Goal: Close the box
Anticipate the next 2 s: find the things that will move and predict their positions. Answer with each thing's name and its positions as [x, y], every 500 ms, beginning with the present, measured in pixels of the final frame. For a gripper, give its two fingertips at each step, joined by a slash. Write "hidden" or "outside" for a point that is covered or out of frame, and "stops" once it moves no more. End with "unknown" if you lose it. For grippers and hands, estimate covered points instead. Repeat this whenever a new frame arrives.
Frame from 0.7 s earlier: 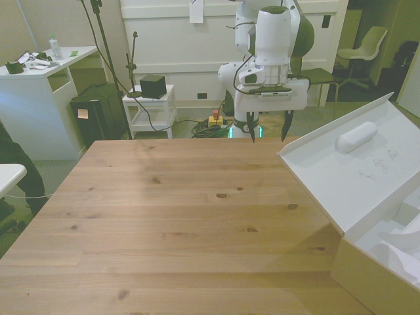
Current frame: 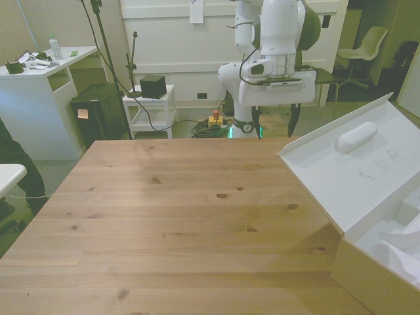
cardboard box with hinged lid: [371, 196] [371, 196] [378, 212] [385, 228] [390, 242]
robot gripper: [260, 139]/[289, 137] [289, 141]/[320, 138] [331, 130]/[355, 126] [373, 118]/[391, 114] [406, 109]/[419, 105]

